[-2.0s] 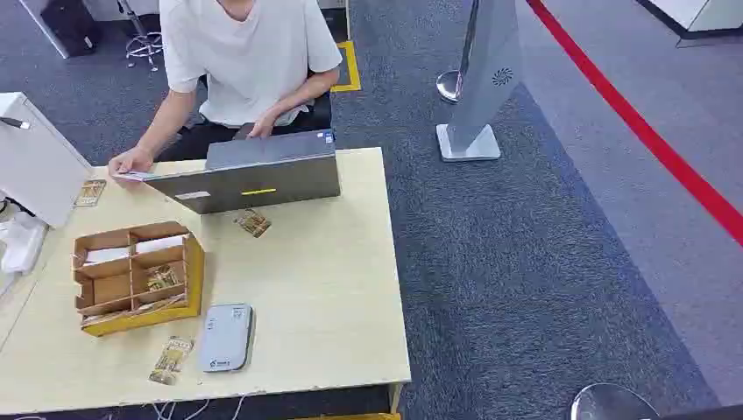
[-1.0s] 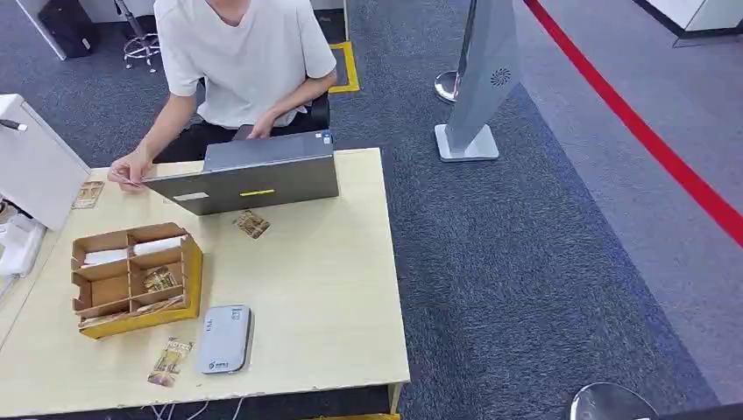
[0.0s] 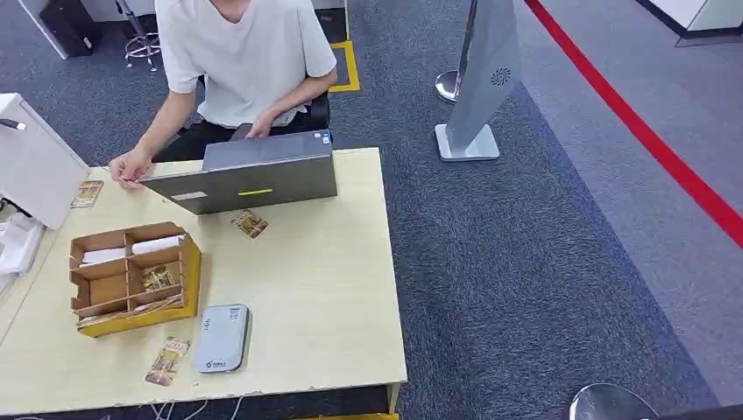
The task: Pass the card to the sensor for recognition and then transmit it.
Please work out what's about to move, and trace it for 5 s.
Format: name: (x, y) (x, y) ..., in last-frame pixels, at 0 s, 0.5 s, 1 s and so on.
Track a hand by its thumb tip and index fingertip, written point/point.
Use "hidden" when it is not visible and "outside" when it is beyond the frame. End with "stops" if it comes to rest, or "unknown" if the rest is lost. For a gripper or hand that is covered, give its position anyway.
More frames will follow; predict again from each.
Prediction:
white ID card: (132, 181) (107, 184) hidden hidden hidden hidden hidden hidden hidden hidden (168, 231)
human hand on the left: (127, 178)/(117, 180) (115, 178)/(102, 181) outside outside outside outside outside outside outside outside (209, 129)/(206, 142)
human hand on the right: (247, 136)/(255, 140) (247, 136)/(254, 140) (247, 137)/(254, 140) (254, 136)/(261, 140) (255, 136)/(262, 140) (255, 136)/(262, 140) (255, 136)/(262, 140) (255, 136)/(262, 140) (252, 136)/(259, 140) (244, 135)/(250, 140) (236, 135)/(240, 139)

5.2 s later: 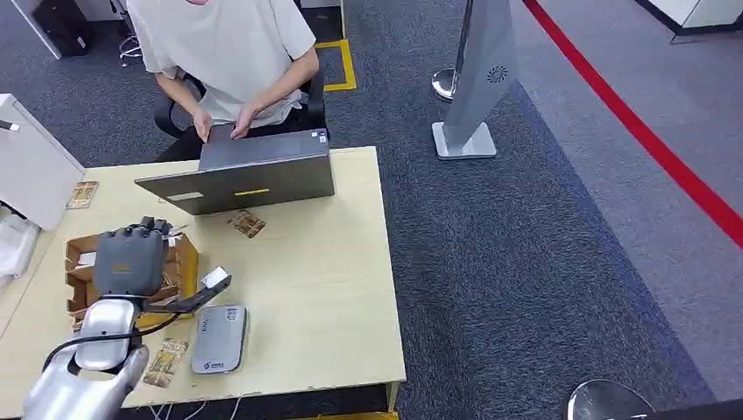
white ID card: (168, 231) (219, 256) (239, 285) (260, 313) (217, 324) (191, 338) (161, 313) (114, 244) hidden hidden hidden
robot hand: (164, 238)/(165, 227) (212, 261)/(213, 251) (233, 290)/(234, 279) (254, 318)/(255, 307) (213, 330)/(214, 318) (186, 344)/(187, 331) (156, 318)/(156, 305) (104, 249)/(104, 237) outside outside outside
human hand on the right: (232, 135)/(237, 139) (252, 127)/(255, 137) (302, 126)/(306, 134) (352, 125)/(358, 131) (348, 129)/(355, 136) (354, 126)/(360, 133) (362, 123)/(367, 128) (363, 123)/(369, 128) (368, 120)/(375, 124) (155, 120)/(150, 122) outside

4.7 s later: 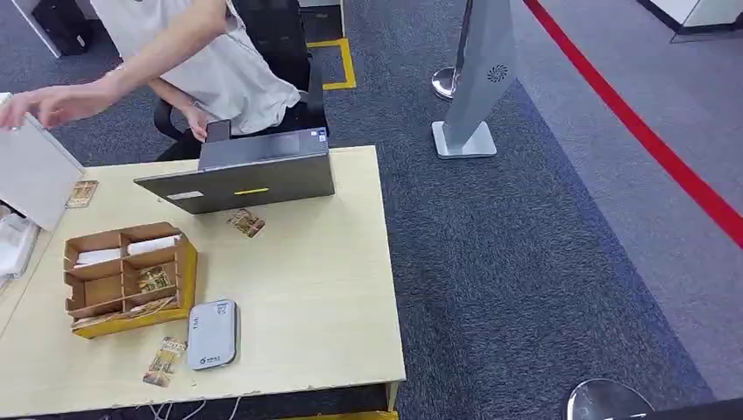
white ID card: hidden hidden hidden hidden (104, 135) (290, 97) (309, 102) (327, 106) (270, 128) (194, 154) (118, 181)
brown picture card: (167, 362) (167, 362) (167, 362) (167, 362) (167, 362) (167, 362) (167, 362) (167, 362) (171, 355) (175, 346) (180, 336)
robot hand: outside outside outside outside outside (87, 332)/(82, 265) (82, 350)/(73, 283) (78, 368)/(63, 301) (86, 365)/(72, 304) (98, 356)/(86, 303) (109, 348)/(100, 302)
human hand on the right: (14, 122)/(0, 121) outside outside outside (114, 131)/(99, 137) (281, 89)/(291, 101) (297, 93)/(310, 105) (314, 97)/(328, 108) (260, 119)/(273, 129) (189, 146)/(199, 154) (118, 173)/(125, 179)

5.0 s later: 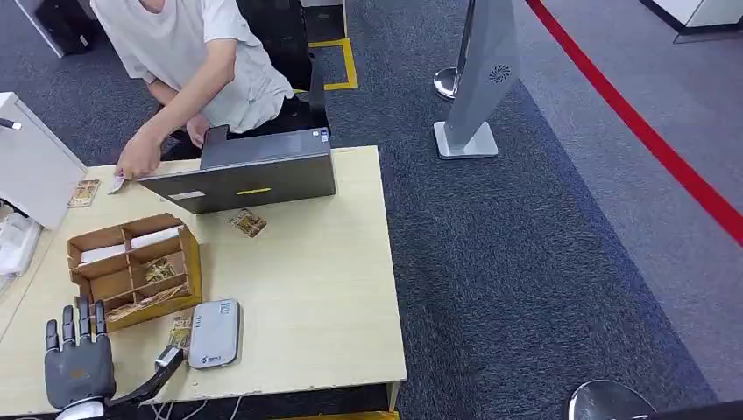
robot hand: (109, 348)/(100, 302) (108, 348)/(100, 299) (94, 334)/(86, 284) (78, 313)/(66, 255) (79, 307)/(66, 249) (101, 304)/(91, 245) (129, 305)/(121, 245) (152, 306)/(144, 246) (163, 309)/(154, 248) (136, 317)/(123, 257) (128, 316)/(114, 256)
human hand on the right: (118, 173)/(125, 179) (137, 161)/(146, 169) (156, 154)/(163, 161) (152, 154)/(159, 161) (135, 153)/(140, 160) (121, 152)/(128, 160) (119, 154)/(127, 163) (121, 158)/(131, 166) stops

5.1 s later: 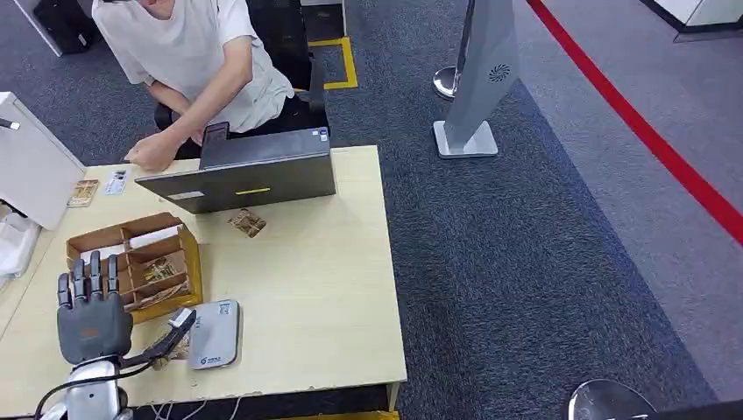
robot hand: (128, 316)/(114, 255) (131, 312)/(118, 252) (137, 311)/(124, 251) (141, 309)/(128, 249) (147, 304)/(134, 246) (148, 302)/(136, 244) (148, 302)/(137, 244) (151, 304)/(141, 245) (153, 305)/(145, 245) (158, 306)/(151, 245) (188, 305)/(188, 246)
human hand on the right: (127, 159)/(135, 166) (127, 159)/(135, 166) (127, 159)/(135, 166) (127, 159)/(135, 166) (127, 160)/(134, 166) (126, 181)/(127, 190) (124, 213)/(117, 228) (123, 214)/(115, 231) stops

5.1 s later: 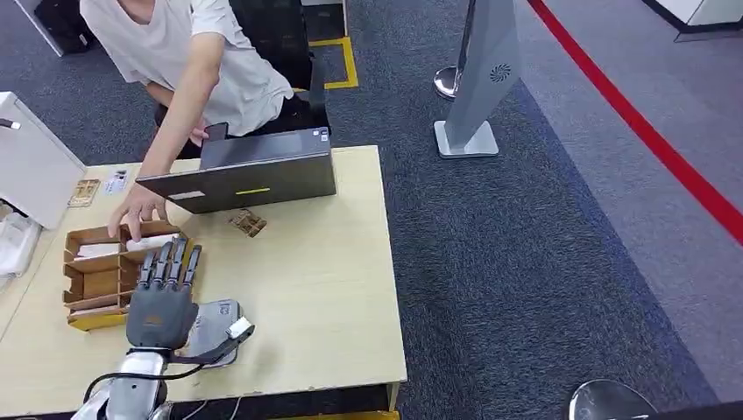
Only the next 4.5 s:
robot hand: (195, 305)/(197, 246) (189, 304)/(183, 242) (188, 308)/(179, 247) (195, 309)/(186, 249) (207, 308)/(200, 247) (218, 308)/(214, 246) (225, 303)/(223, 242) (231, 298)/(231, 237) (237, 292)/(239, 232) (238, 297)/(244, 237)

